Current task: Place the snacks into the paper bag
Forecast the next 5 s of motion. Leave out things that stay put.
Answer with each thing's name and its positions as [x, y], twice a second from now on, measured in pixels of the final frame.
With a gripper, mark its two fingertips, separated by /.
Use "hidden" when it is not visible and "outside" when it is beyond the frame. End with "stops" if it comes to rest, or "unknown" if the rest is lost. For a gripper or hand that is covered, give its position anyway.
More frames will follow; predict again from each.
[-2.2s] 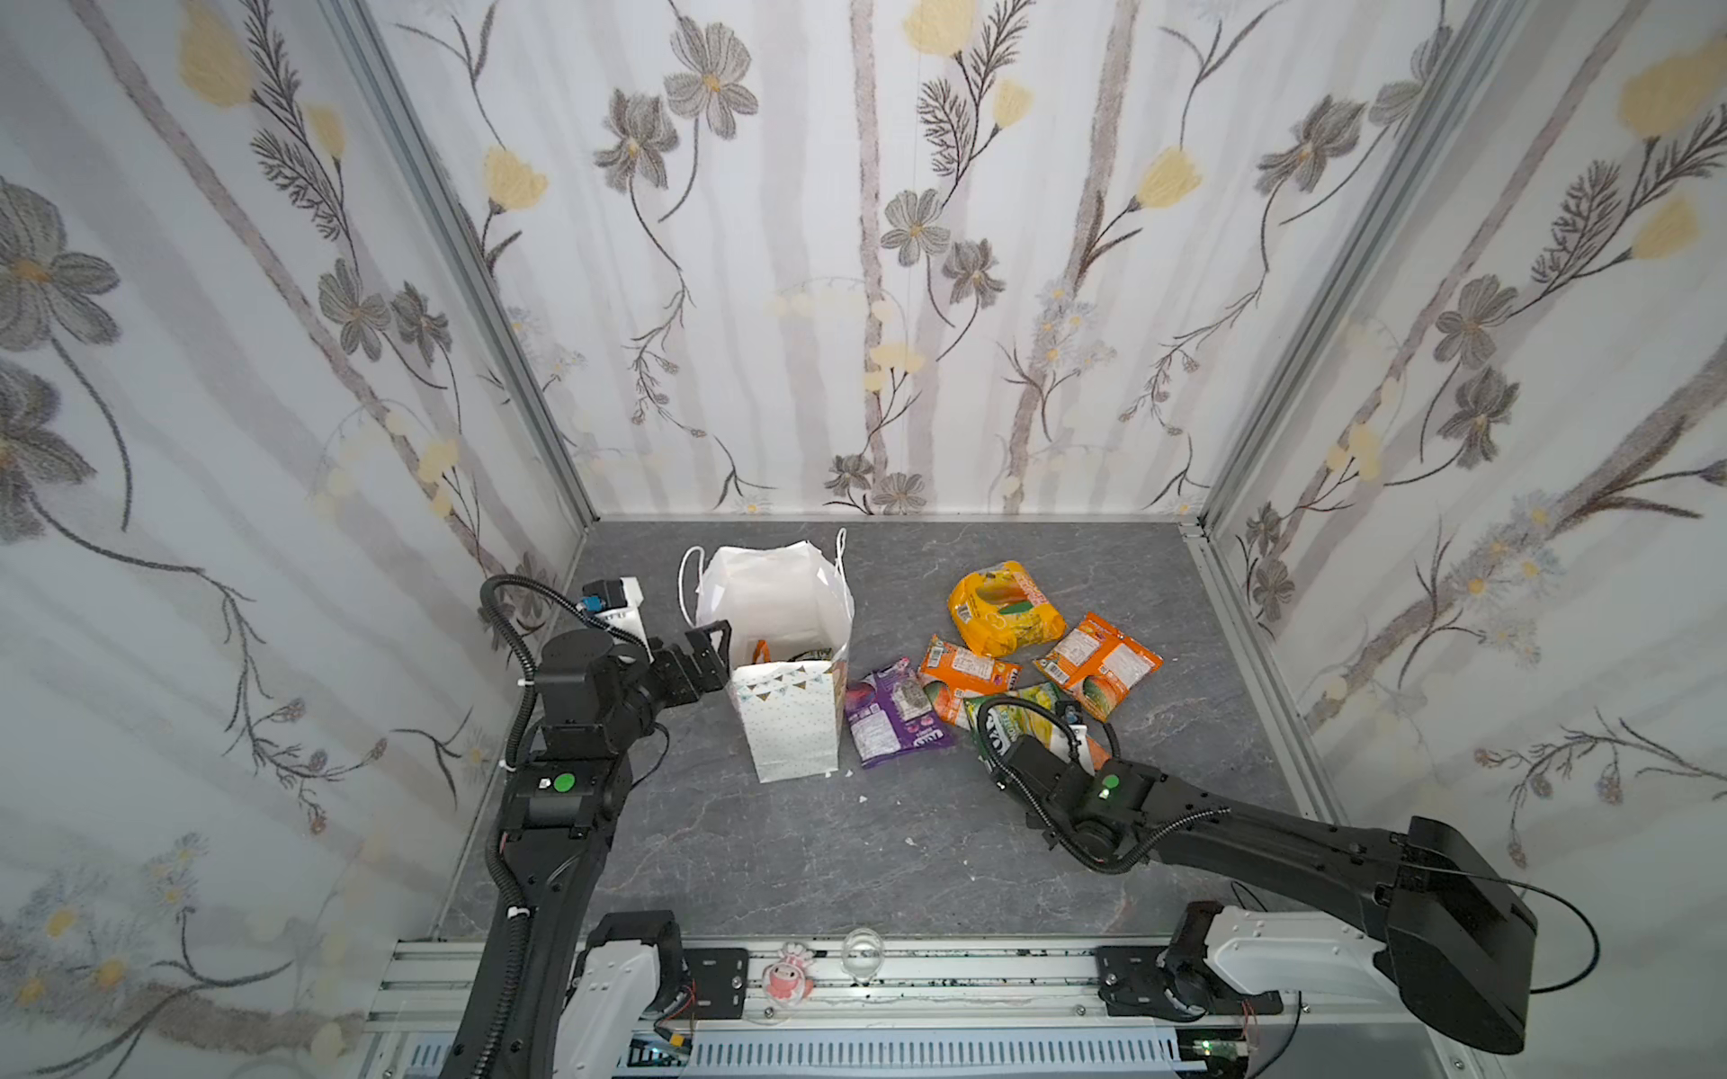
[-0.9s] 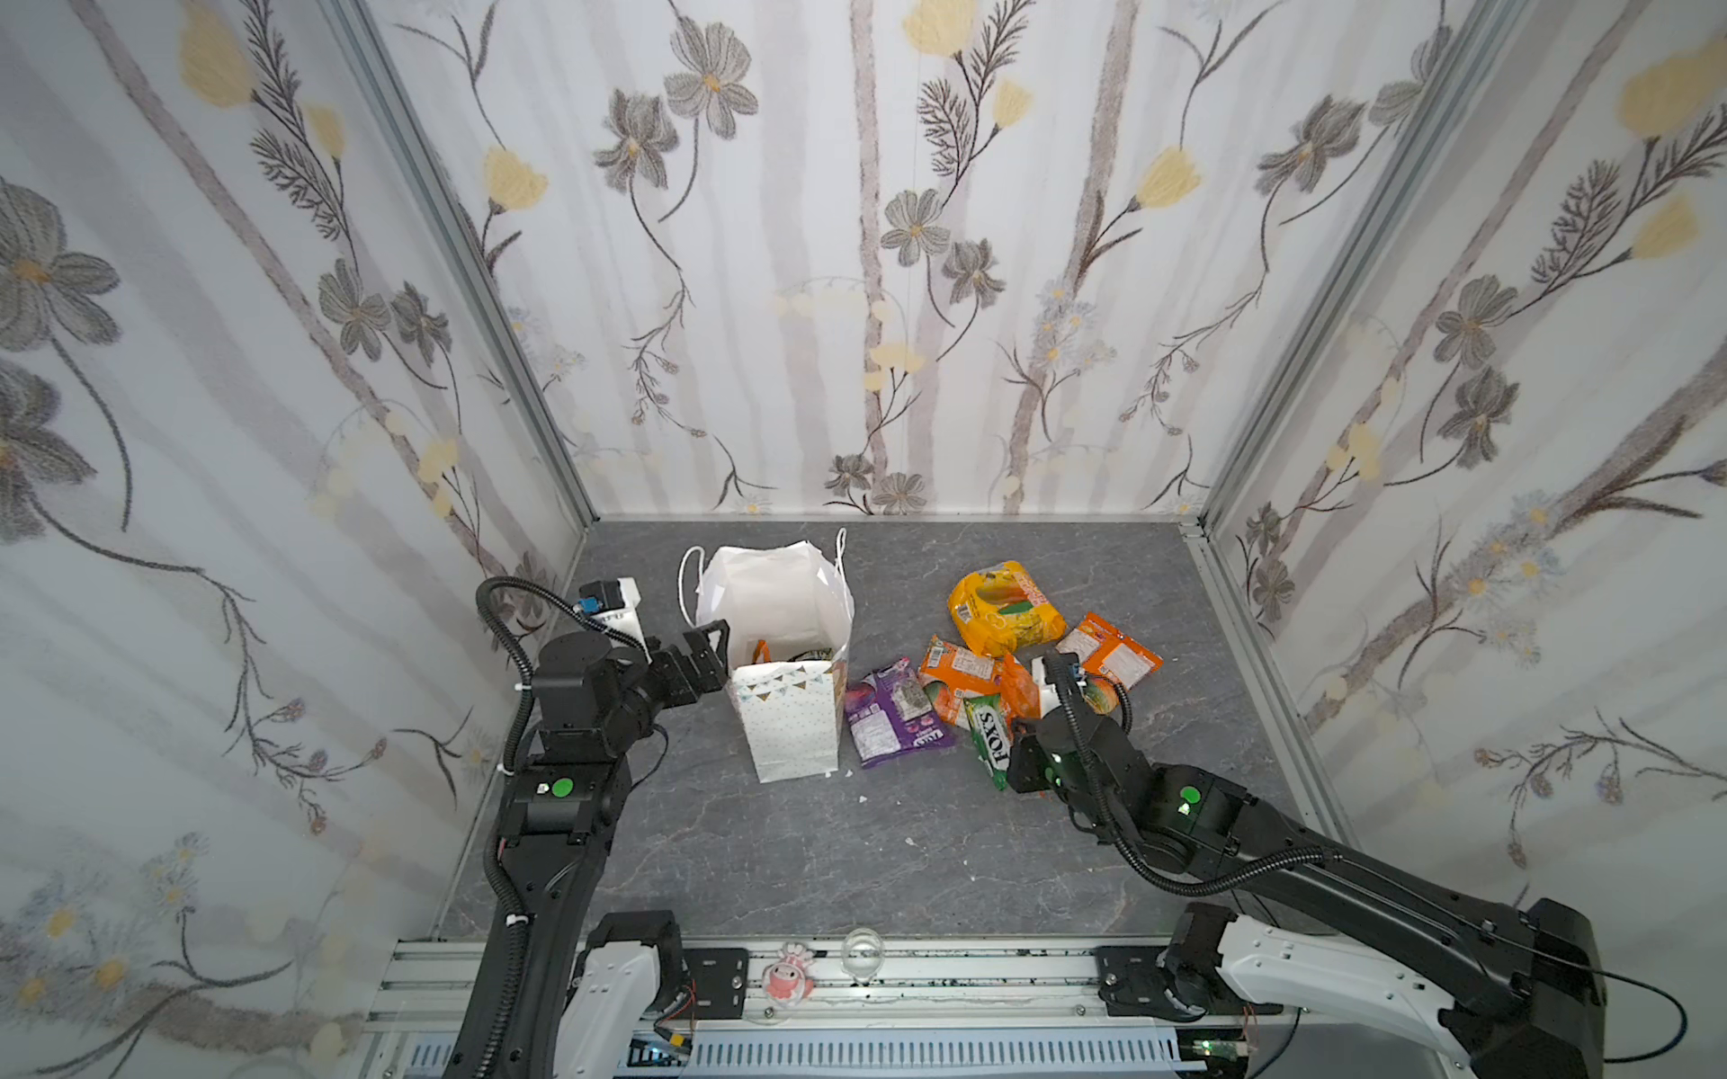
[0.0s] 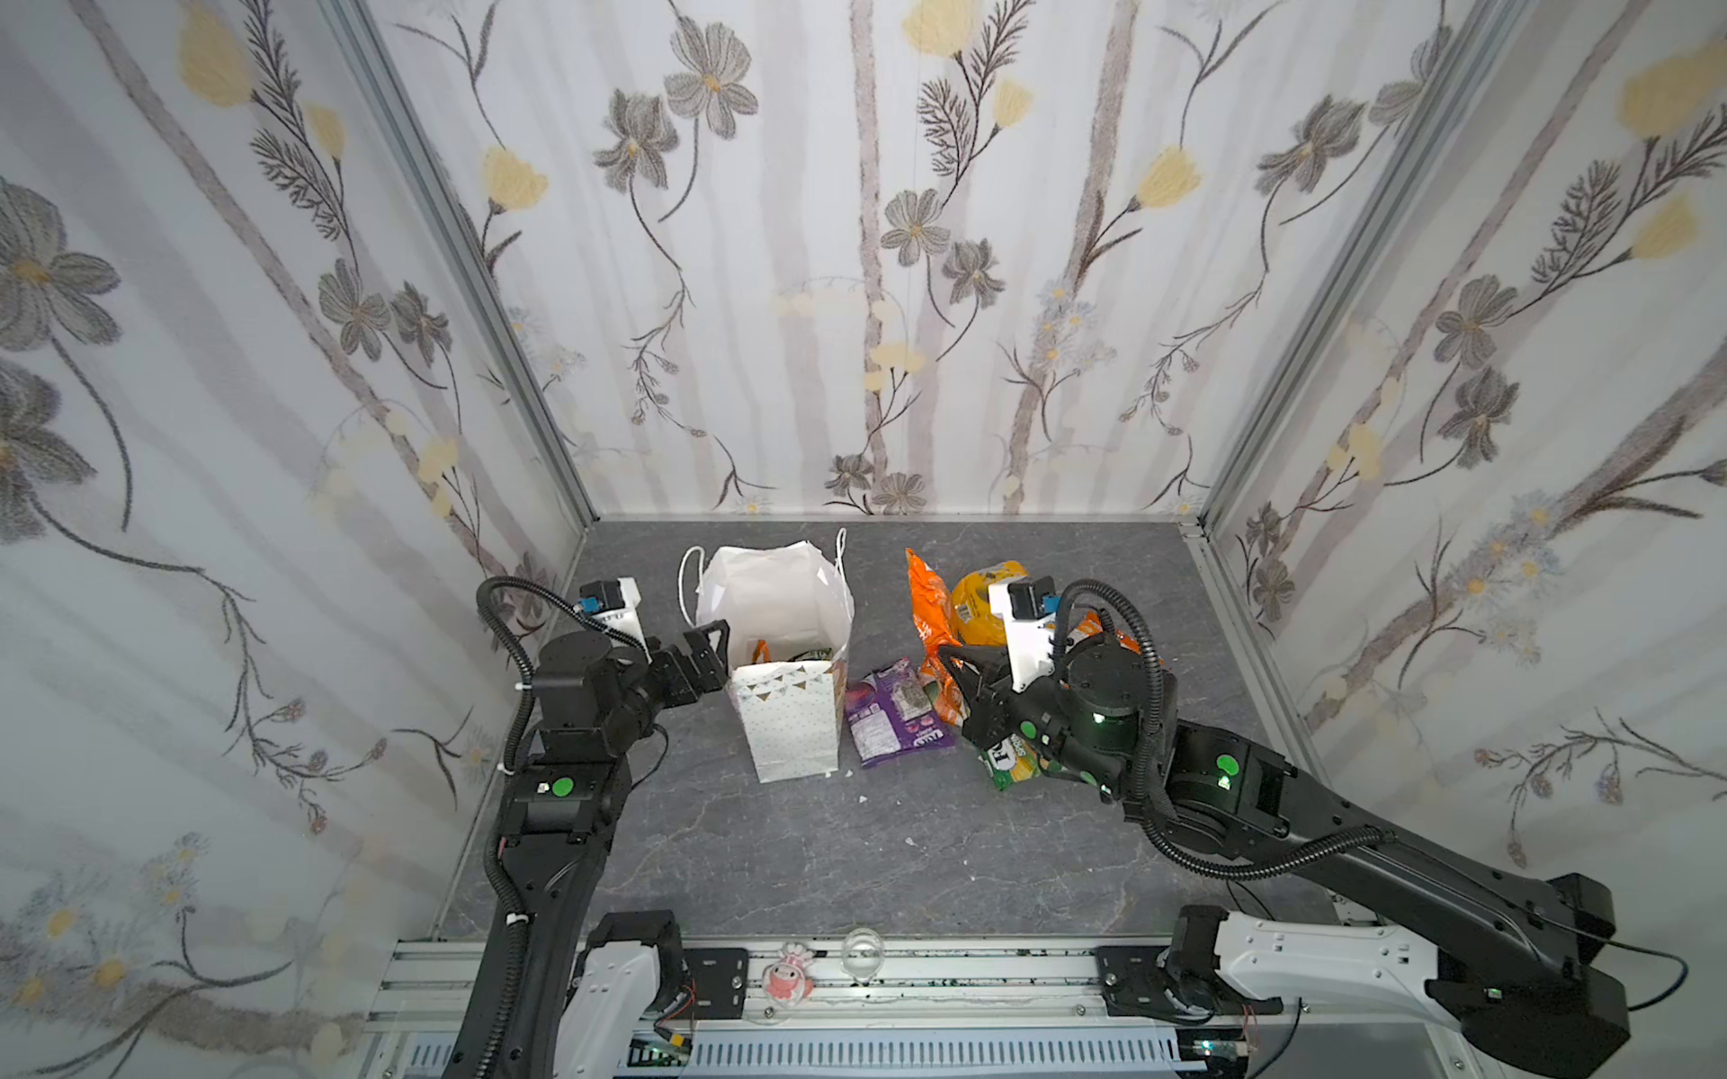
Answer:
orange snack packet: [936, 637] [872, 580] [800, 584] [783, 577] [790, 583] [810, 588] [816, 595] [815, 600] [811, 621] [795, 646] [785, 655]
robot's right gripper: [939, 651]/[939, 651] [877, 608]/[877, 608] [793, 607]/[794, 606] [789, 600]/[789, 600] [793, 606]/[794, 606] [810, 607]/[810, 607] [818, 611]/[818, 611] [812, 618]/[821, 615] [808, 620]/[821, 617] [795, 617]/[822, 608] [835, 644]/[864, 631]

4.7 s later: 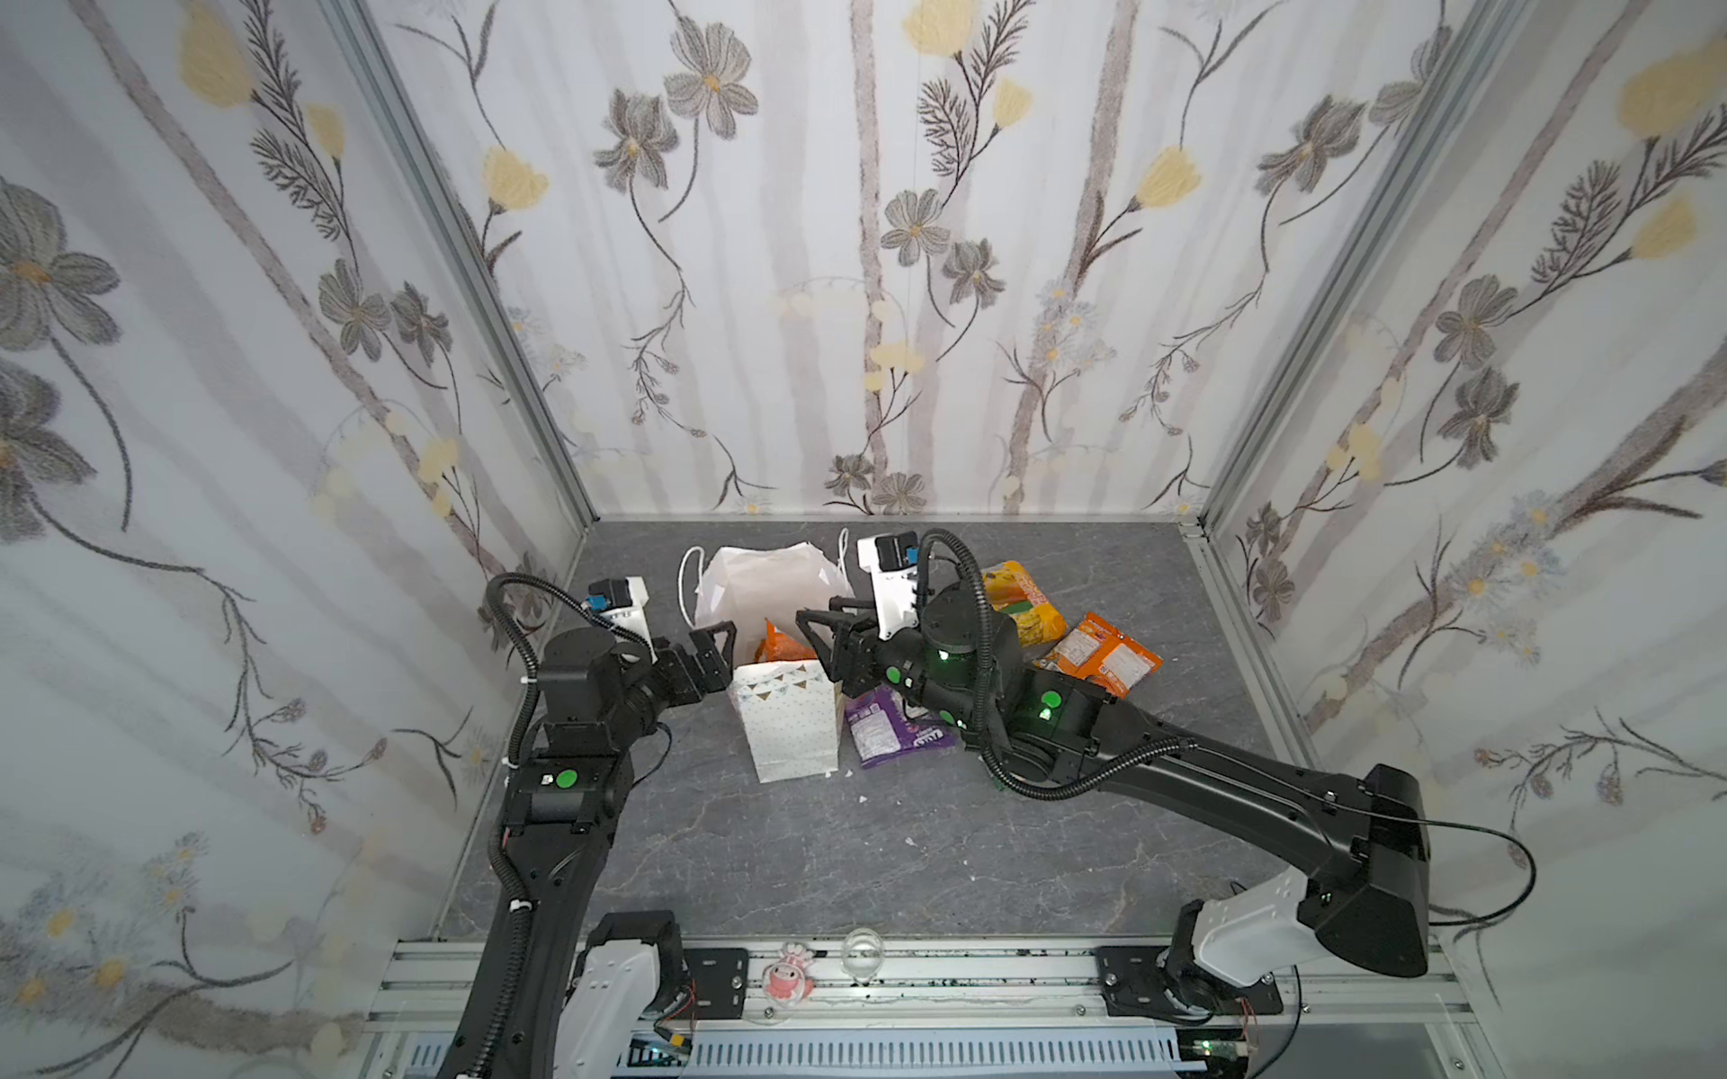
robot's right gripper: [798, 617]/[826, 606] [872, 681]/[903, 668] [953, 783]/[991, 774] [975, 782]/[1025, 773] [970, 777]/[1023, 767] [970, 762]/[1021, 751] [957, 718]/[1004, 705] [958, 723]/[996, 709] [963, 722]/[995, 711] [974, 719]/[984, 716] [982, 715]/[982, 715]

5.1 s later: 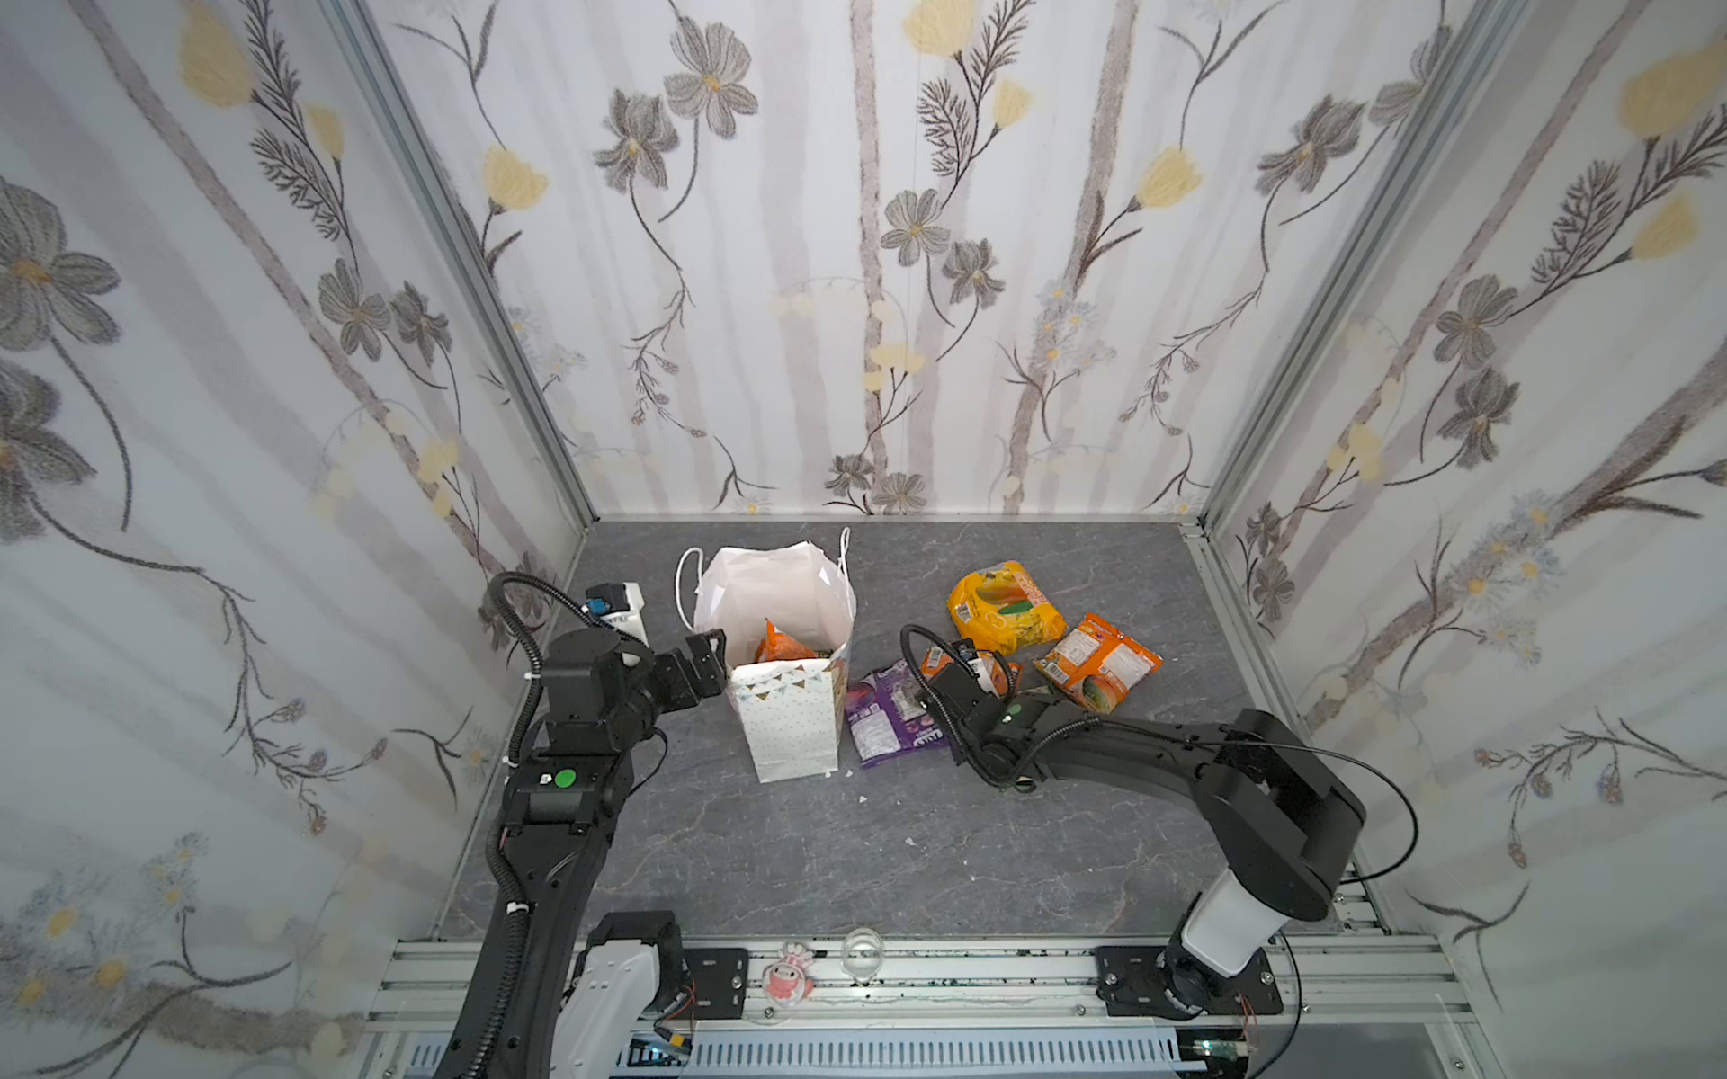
green snack packet: [1020, 734] [1012, 728] [985, 718] [968, 698] [953, 666] [939, 644] [905, 600] [860, 563] [795, 576] [793, 589] [786, 608]
robot's left gripper: [651, 651]/[721, 635] [642, 610]/[714, 596] [645, 622]/[716, 607] stops
robot's right gripper: [982, 715]/[982, 715] [990, 702]/[990, 702] [985, 686]/[986, 686] [969, 656]/[969, 656] [955, 625]/[956, 625] [945, 603]/[945, 603] [922, 558]/[923, 558] [864, 513]/[864, 513] [789, 532]/[790, 531] [789, 546]/[789, 546] [768, 572]/[768, 572]

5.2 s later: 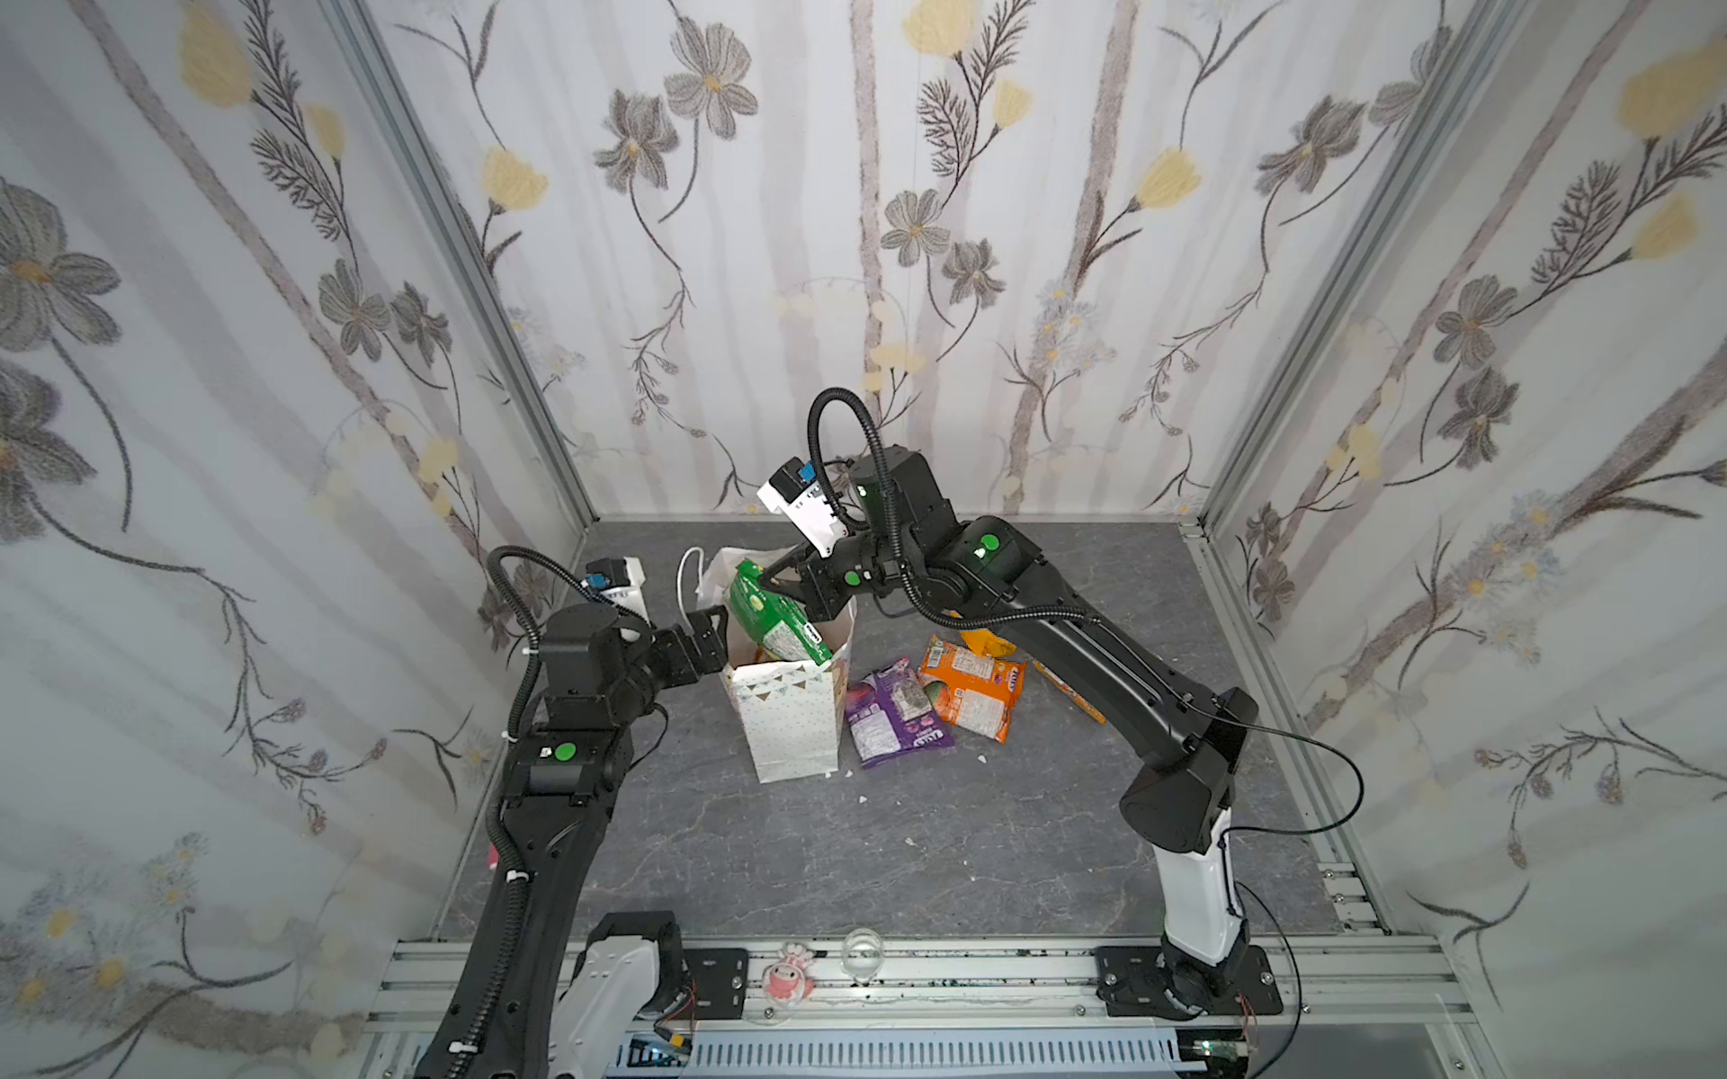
green snack packet: [780, 618] [774, 629] [763, 655] [756, 672] [756, 672] hidden hidden hidden hidden hidden hidden
robot's left gripper: [653, 626]/[722, 611] [653, 626]/[722, 611] [653, 626]/[722, 611] [652, 626]/[721, 611] [651, 626]/[720, 610] [651, 627]/[720, 611] [651, 627]/[720, 611] [647, 627]/[717, 612] [637, 653]/[710, 636] stops
robot's right gripper: [762, 581]/[762, 581] [758, 592]/[758, 592] [748, 573]/[774, 554] [774, 591]/[807, 562] [847, 610]/[890, 586] [835, 582]/[835, 582] [824, 592]/[824, 592] [832, 607]/[853, 596] [930, 692]/[968, 677] [973, 755]/[1003, 757] [942, 758]/[970, 764]

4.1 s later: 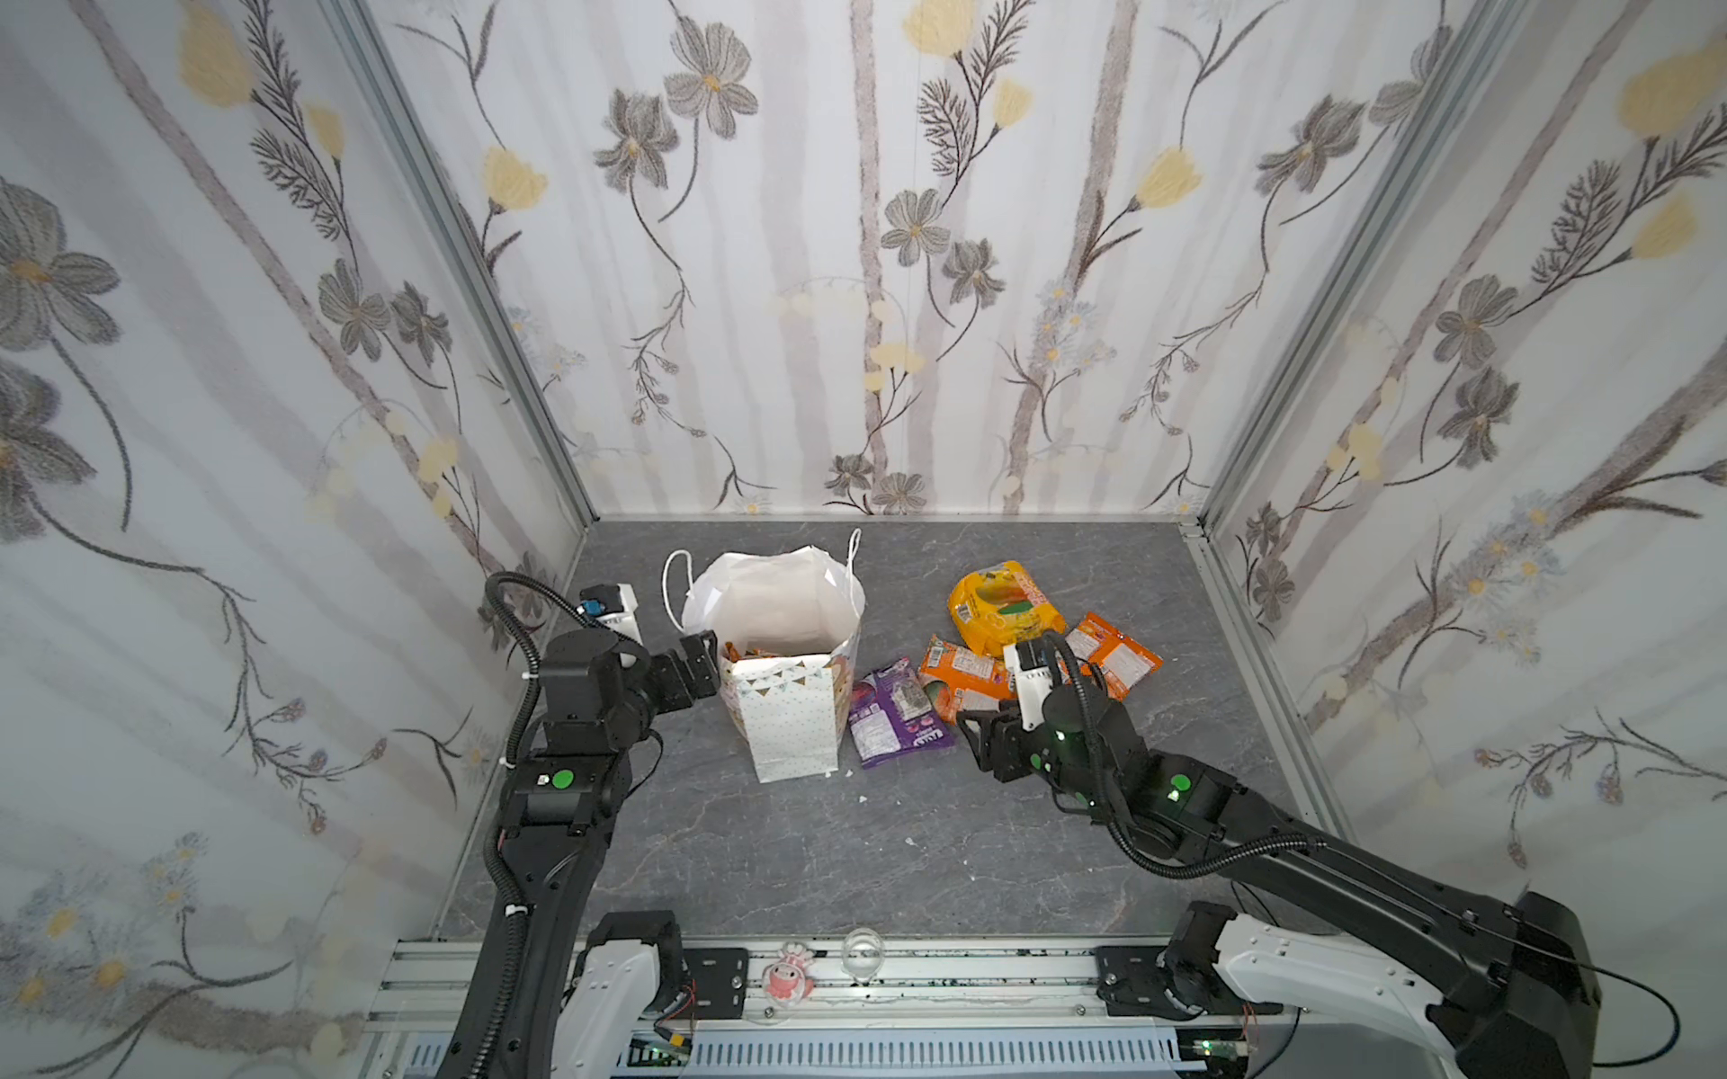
purple snack packet: [893, 712] [893, 712] [893, 712] [893, 712] [893, 712] [893, 712] [898, 709] [912, 699] [931, 699] [915, 691] [896, 666]
robot's right gripper: [957, 720]/[995, 710] [963, 754]/[994, 758] [945, 751]/[973, 759] [925, 744]/[950, 752] [922, 741]/[945, 750] [919, 732]/[932, 737] [928, 733]/[928, 733] [926, 712]/[926, 712] [934, 690]/[934, 690] [924, 681]/[924, 681] [906, 661]/[907, 661]

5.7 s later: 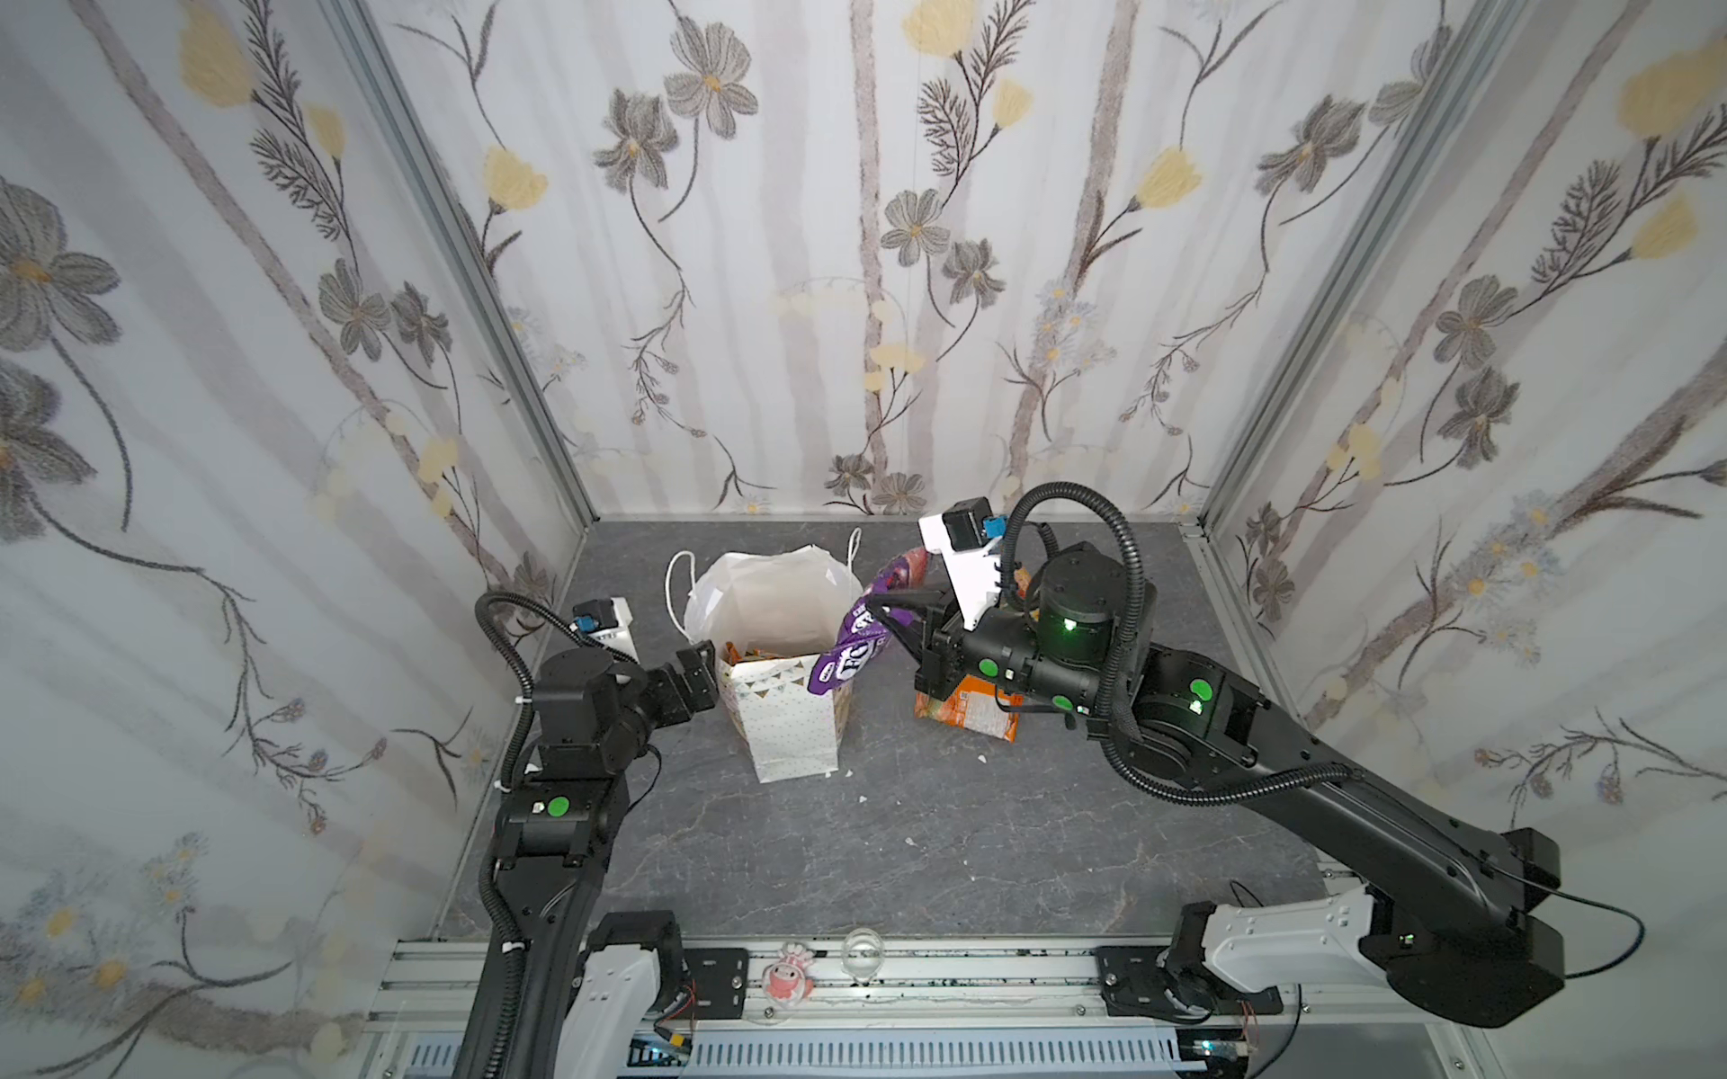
purple snack packet: [863, 623] [810, 600] [780, 574] [767, 576] [759, 593] [765, 619] [779, 638] stops
robot's right gripper: [866, 603]/[866, 603] [810, 572]/[810, 572] [775, 543]/[775, 543] [760, 546]/[760, 546] [749, 574]/[749, 574] [745, 585]/[750, 580] [750, 569]/[765, 556] [764, 563]/[782, 549] [779, 573]/[797, 557] [918, 677]/[940, 664] [993, 725]/[1022, 719]

